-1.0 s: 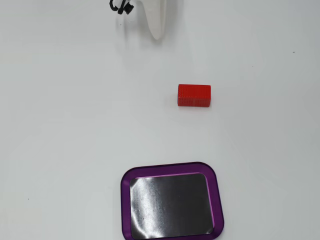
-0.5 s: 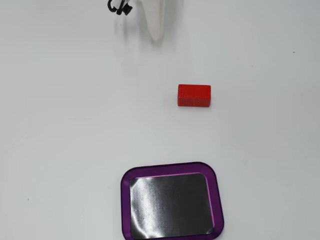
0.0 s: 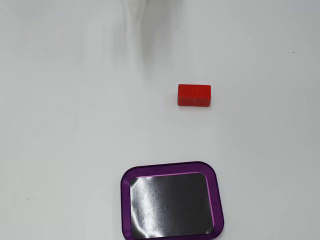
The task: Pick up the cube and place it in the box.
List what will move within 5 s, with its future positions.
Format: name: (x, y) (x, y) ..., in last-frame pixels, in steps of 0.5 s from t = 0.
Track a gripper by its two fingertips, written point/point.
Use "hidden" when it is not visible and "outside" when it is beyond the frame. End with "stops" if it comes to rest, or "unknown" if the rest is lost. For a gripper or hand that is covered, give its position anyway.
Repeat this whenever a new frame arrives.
red rectangular block: (194, 95) (194, 95) (194, 95) (194, 95) (195, 93) (196, 92) (196, 84) (177, 90) (149, 123) (154, 160) (167, 192)
white robot gripper: (136, 18)/(138, 20) (164, 35)/(165, 52) (173, 85)/(175, 88) (185, 103)/(186, 90) (193, 103)/(193, 88) (200, 102)/(199, 86) (204, 93)/(202, 78) (186, 96)/(184, 84) (159, 128)/(158, 116) (163, 166)/(162, 151) (164, 151)/(166, 158)

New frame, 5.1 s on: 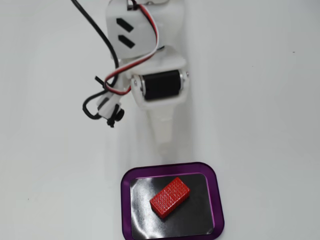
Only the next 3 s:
white robot gripper: (165, 145)/(167, 158) (153, 16)/(154, 40) outside (157, 48)/(158, 49) (156, 41)/(158, 41) stops

